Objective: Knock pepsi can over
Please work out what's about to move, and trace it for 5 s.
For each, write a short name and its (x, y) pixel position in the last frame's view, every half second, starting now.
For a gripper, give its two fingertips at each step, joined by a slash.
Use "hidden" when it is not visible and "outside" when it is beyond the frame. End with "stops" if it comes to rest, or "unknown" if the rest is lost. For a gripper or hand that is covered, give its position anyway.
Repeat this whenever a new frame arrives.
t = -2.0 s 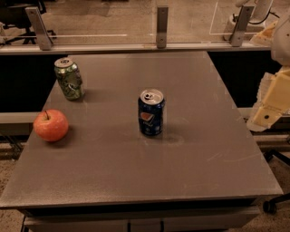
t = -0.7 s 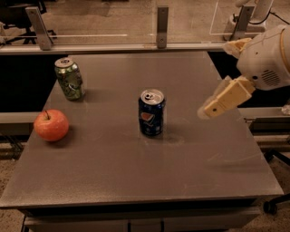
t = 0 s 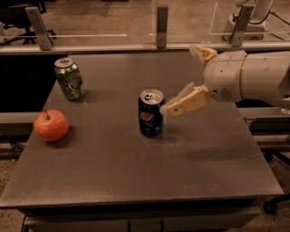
robot gripper: (163, 110)/(192, 49) (147, 111)/(174, 50) (144, 120)/(167, 63) (148, 131)/(167, 79) (146, 135)/(164, 83) (140, 136)/(155, 83) (141, 138)/(157, 84) (143, 139)/(158, 85) (141, 139)/(158, 85) (138, 134)/(153, 88) (134, 125)/(147, 88)

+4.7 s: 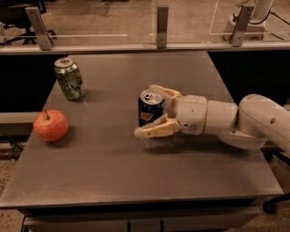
blue pepsi can: (151, 113) (147, 106) (143, 100) (152, 78) (157, 73) (158, 83) (156, 102) (156, 114) (155, 112) (152, 110) (152, 107)
robot gripper: (137, 132)/(151, 88) (133, 121)/(145, 88) (128, 110)/(138, 87) (138, 93)/(144, 74) (143, 90)/(147, 72) (146, 99)/(149, 82) (149, 118)/(150, 101) (152, 130)/(151, 113) (150, 128)/(150, 111) (147, 130)/(147, 108) (145, 137)/(146, 101)

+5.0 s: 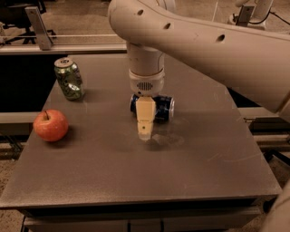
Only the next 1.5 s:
blue pepsi can: (152, 107) (153, 105) (153, 103) (154, 101)
robot gripper: (145, 137)/(146, 101) (154, 131)/(155, 94) (163, 124)/(164, 86) (169, 119)/(170, 81)

